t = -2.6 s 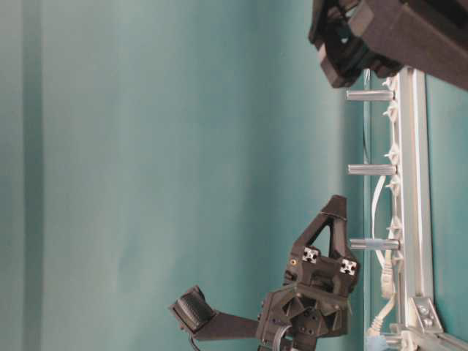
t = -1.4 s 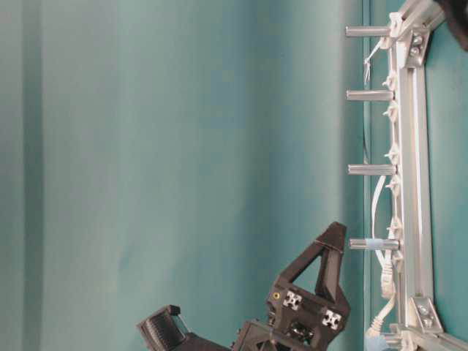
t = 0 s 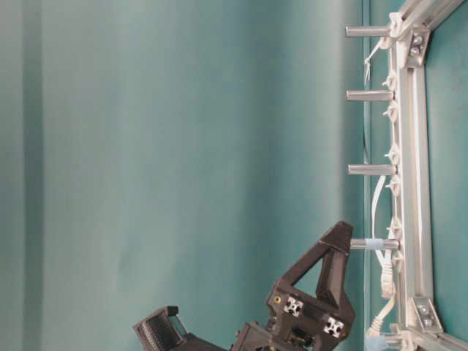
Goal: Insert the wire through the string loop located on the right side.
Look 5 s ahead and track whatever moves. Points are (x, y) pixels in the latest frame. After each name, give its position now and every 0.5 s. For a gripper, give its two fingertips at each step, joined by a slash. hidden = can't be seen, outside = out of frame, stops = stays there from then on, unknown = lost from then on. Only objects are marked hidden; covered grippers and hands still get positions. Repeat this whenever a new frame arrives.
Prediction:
left gripper: (347, 223)/(344, 222) (347, 223)/(344, 222) (347, 223)/(344, 222) (347, 223)/(344, 222) (348, 223)/(345, 223) (353, 226)/(350, 225) (357, 228)/(354, 226) (361, 230)/(358, 229) (358, 237)/(355, 235) (357, 241)/(354, 240) (357, 241)/(354, 240)

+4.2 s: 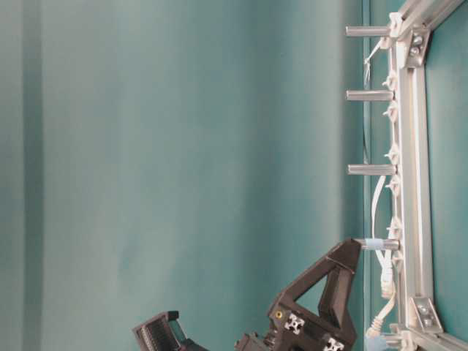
left gripper: (357, 241)/(354, 240) (357, 241)/(354, 240) (357, 241)/(354, 240) (357, 241)/(354, 240) (358, 241)/(355, 240) (358, 241)/(355, 240) (358, 241)/(355, 240) (359, 241)/(357, 240) (370, 244)/(359, 242) (387, 234)/(371, 230) (421, 174)/(412, 161)

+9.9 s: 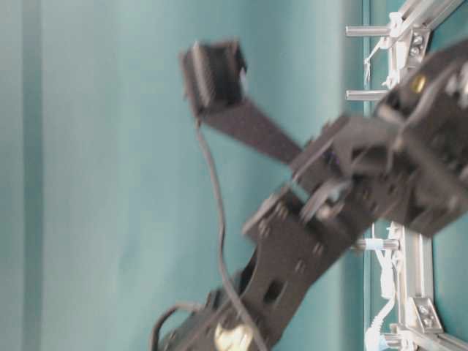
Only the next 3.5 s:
black wire: hidden hidden (456, 290) (458, 307) hidden hidden hidden hidden

